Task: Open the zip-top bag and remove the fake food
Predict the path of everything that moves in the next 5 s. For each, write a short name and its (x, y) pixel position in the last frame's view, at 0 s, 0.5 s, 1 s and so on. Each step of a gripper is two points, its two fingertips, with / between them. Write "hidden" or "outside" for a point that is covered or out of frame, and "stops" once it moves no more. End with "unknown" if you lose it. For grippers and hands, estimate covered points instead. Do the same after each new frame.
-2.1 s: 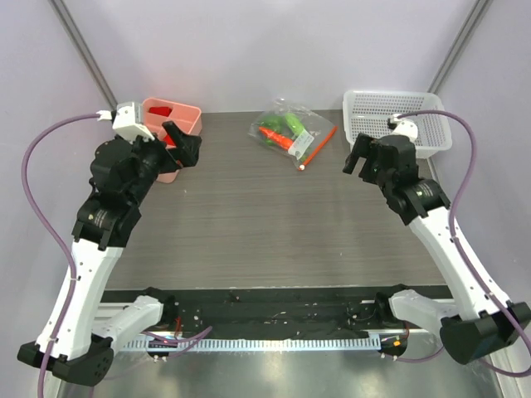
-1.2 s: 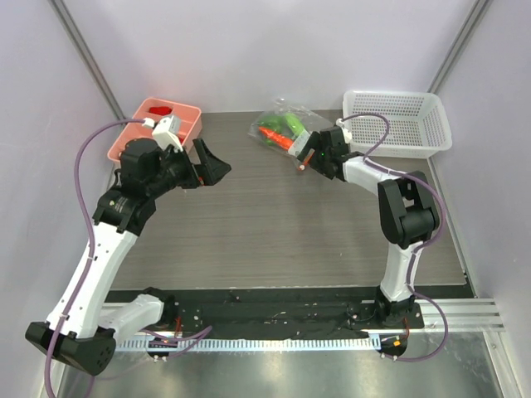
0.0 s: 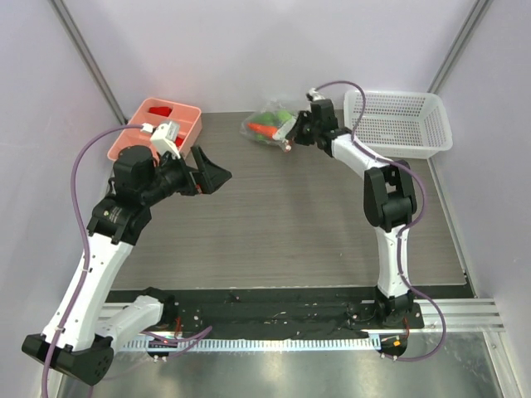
clear zip-top bag with orange zipper: (270, 126) (243, 179) (249, 166) (246, 172) (245, 175) (243, 180) (239, 186) (232, 191) (233, 189) (236, 191) (238, 195)
orange toy carrot: (264, 130) (232, 188) (259, 186) (253, 196) (250, 202) (249, 206) (249, 211) (240, 218) (243, 216) (247, 216) (252, 215)
light green toy gourd: (283, 119) (242, 177) (268, 187) (260, 198) (256, 203) (256, 207) (255, 211) (246, 216) (248, 216) (252, 215) (257, 213)
dark green toy vegetable: (264, 124) (234, 178) (246, 181) (239, 188) (236, 191) (237, 195) (237, 200) (227, 204) (230, 202) (234, 203) (237, 203)
robot's left gripper: (206, 173)/(230, 172) (196, 168)/(223, 169) (189, 161)/(215, 159) (223, 162)/(238, 164) (227, 161)/(238, 144) (240, 160)/(242, 154) (225, 167)/(225, 167) (223, 170)/(223, 170) (224, 168)/(224, 168) (225, 169)/(225, 166) (220, 175)/(228, 173)
robot's right gripper: (286, 139)/(286, 139) (254, 190)/(254, 190) (250, 148)/(250, 148) (254, 172)/(254, 172) (253, 179)/(253, 179) (247, 184)/(247, 183) (260, 200)/(276, 179) (251, 199)/(256, 190) (249, 203)/(253, 196) (250, 199)/(250, 199) (255, 198)/(255, 198)

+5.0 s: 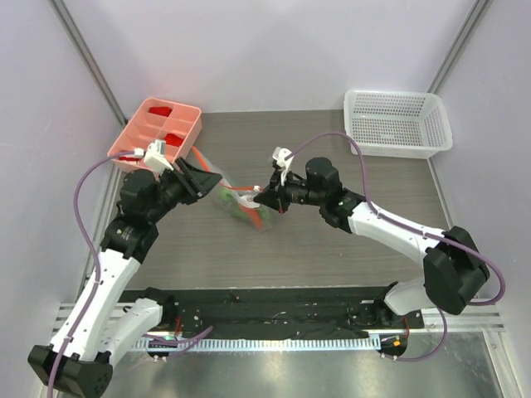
clear zip-top bag with orange zipper: (237, 195) (244, 201) (241, 203) (241, 203) (241, 203) (241, 203) (241, 203) (242, 203) (251, 198) (260, 186) (258, 186)
orange toy carrot: (252, 215) (255, 216) (256, 219) (256, 219) (256, 219) (256, 219) (255, 220) (255, 219) (261, 212) (274, 199) (272, 200)
light green toy gourd: (256, 213) (260, 213) (261, 215) (261, 215) (261, 215) (260, 215) (260, 216) (256, 214) (237, 202) (241, 199) (240, 200)
dark green toy vegetable: (236, 203) (239, 206) (240, 208) (240, 208) (240, 208) (240, 208) (240, 208) (242, 209) (256, 210) (263, 204) (263, 205)
robot's left gripper: (214, 178)/(221, 174) (247, 176)/(252, 187) (256, 188)/(260, 199) (258, 196)/(260, 201) (259, 193)/(260, 196) (258, 189)/(261, 197) (259, 193)/(259, 193) (259, 191)/(259, 191) (250, 183)/(250, 183) (218, 168)/(218, 168) (196, 165)/(218, 170)
robot's right gripper: (255, 198)/(255, 198) (257, 198)/(257, 198) (258, 208)/(258, 208) (257, 208)/(257, 208) (257, 207)/(257, 207) (255, 207)/(255, 207) (255, 207)/(255, 207) (253, 204)/(253, 204) (275, 182)/(275, 182) (296, 166)/(296, 166) (295, 164)/(295, 164)

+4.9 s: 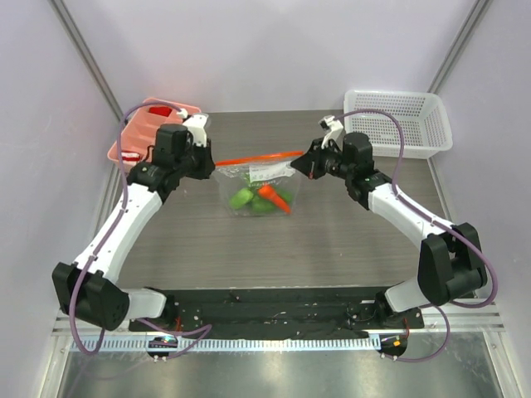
clear zip-top bag with orange zipper: (259, 184) (257, 191) (252, 197) (248, 200) (243, 199) (223, 188) (232, 202) (228, 202) (229, 200) (236, 199) (237, 203)
orange toy carrot: (273, 197) (269, 206) (266, 210) (265, 213) (259, 211) (235, 192) (239, 203) (234, 199) (235, 198) (244, 198) (245, 200)
light green toy gourd: (241, 198) (238, 203) (237, 207) (236, 210) (233, 211) (215, 213) (218, 228) (220, 227) (220, 227) (227, 227) (227, 228)
dark green toy vegetable: (264, 203) (261, 210) (258, 212) (256, 213) (250, 213) (219, 202) (220, 209) (218, 207) (218, 206) (225, 207) (227, 210)
robot's left gripper: (208, 165)/(213, 165) (220, 159)/(234, 172) (240, 167)/(245, 173) (246, 184)/(251, 190) (249, 190)/(249, 190) (223, 159)/(223, 159) (242, 188)/(242, 188) (248, 175)/(248, 175) (243, 176)/(243, 176) (238, 169)/(238, 169) (240, 168)/(240, 168)
robot's right gripper: (294, 163)/(294, 163) (279, 177)/(279, 177) (276, 192)/(276, 192) (275, 193)/(275, 193) (273, 197)/(274, 193) (272, 168)/(294, 160) (266, 174)/(275, 174) (241, 179)/(246, 179) (243, 178)/(243, 178) (259, 188)/(260, 188) (237, 178)/(242, 178)

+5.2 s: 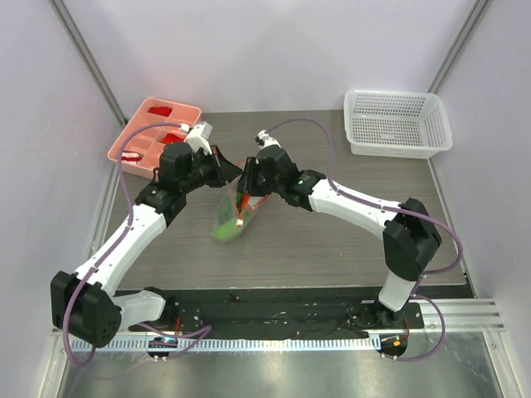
clear zip-top bag with orange zipper: (237, 204) (236, 209) (236, 212) (234, 217) (231, 216) (233, 210) (234, 206) stops
orange toy carrot: (245, 201) (246, 204) (242, 208) (243, 211) (246, 210) (260, 196) (296, 168) (350, 124) (365, 119) (364, 128) (365, 129)
dark green toy vegetable: (227, 211) (226, 213) (222, 214) (220, 215) (218, 214) (217, 210) stops
robot's left gripper: (241, 169)/(241, 169) (245, 173)/(245, 173) (248, 181)/(248, 181) (247, 189)/(247, 189) (247, 189)/(247, 189) (247, 188)/(247, 188) (243, 184)/(243, 184) stops
robot's right gripper: (236, 188)/(241, 189) (239, 210)/(255, 208) (241, 219)/(258, 215) (246, 225)/(255, 222) (248, 219)/(249, 219) (259, 204)/(259, 204) (304, 183)/(304, 183) (359, 136)/(359, 136) (364, 114)/(364, 114) (357, 118)/(374, 123) (321, 127)/(337, 131)

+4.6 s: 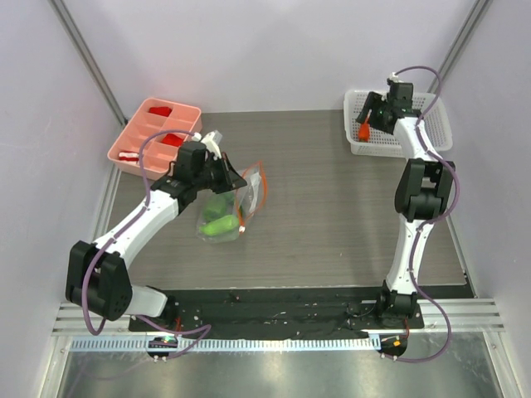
clear zip-top bag with orange zipper: (232, 205) (232, 204) (232, 204) (233, 204) (235, 208) (234, 212) (226, 212) (223, 212) (231, 207) (231, 212) (228, 213)
light green toy gourd: (220, 226) (221, 225) (222, 224) (225, 224) (226, 223) (224, 223) (216, 219) (216, 217) (221, 218) (217, 216) (215, 216)
robot's left gripper: (245, 182)/(245, 182) (245, 181)/(245, 181) (245, 179)/(245, 179) (246, 175)/(246, 175) (246, 176)/(246, 176) (245, 184)/(245, 184) (247, 185)/(247, 185) (249, 187)/(249, 187) (256, 179)/(256, 179) (258, 187)/(258, 187) (257, 189)/(257, 189)
robot's right gripper: (358, 121)/(375, 127) (307, 134)/(321, 136) (260, 180)/(264, 179) (238, 200)/(241, 200) (231, 210)/(247, 208) (229, 217)/(249, 215) (226, 220)/(243, 217) (235, 219)/(241, 218) (228, 212)/(243, 213) (226, 217)/(240, 226) (226, 209)/(240, 221)

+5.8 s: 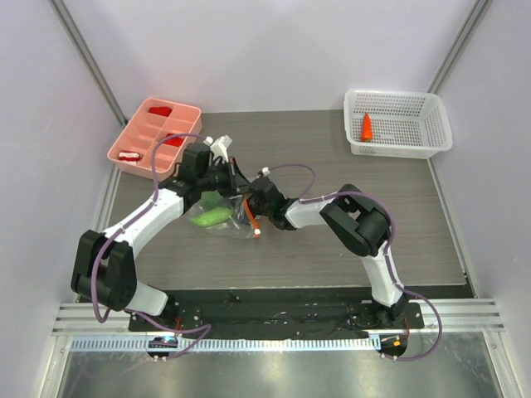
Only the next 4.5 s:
clear zip-top bag with orange zipper: (224, 213) (225, 212) (227, 210) (230, 207) (232, 205) (232, 205) (232, 205) (232, 205) (235, 204) (244, 206)
light green toy gourd: (212, 217) (219, 219) (255, 196) (296, 169) (341, 145) (376, 131) (387, 129) (397, 127) (404, 125) (404, 125)
dark green toy vegetable: (212, 201) (212, 203) (213, 203) (214, 203) (215, 203) (215, 203) (215, 203) (215, 203) (219, 204) (238, 208)
robot's left gripper: (256, 189)/(256, 189) (255, 190)/(255, 190) (247, 184)/(247, 184) (247, 183)/(247, 183) (246, 183)/(246, 183) (246, 183)/(246, 183) (246, 183)/(246, 183) (246, 183)/(246, 183) (249, 181)/(249, 181) (255, 178)/(255, 178)
robot's right gripper: (217, 205)/(230, 216) (229, 211)/(234, 214) (242, 203)/(250, 203) (275, 180)/(285, 179) (352, 141)/(362, 145) (386, 121)/(394, 127) (384, 110)/(405, 125) (315, 137)/(339, 143) (257, 192)/(266, 189) (252, 196)/(260, 194)

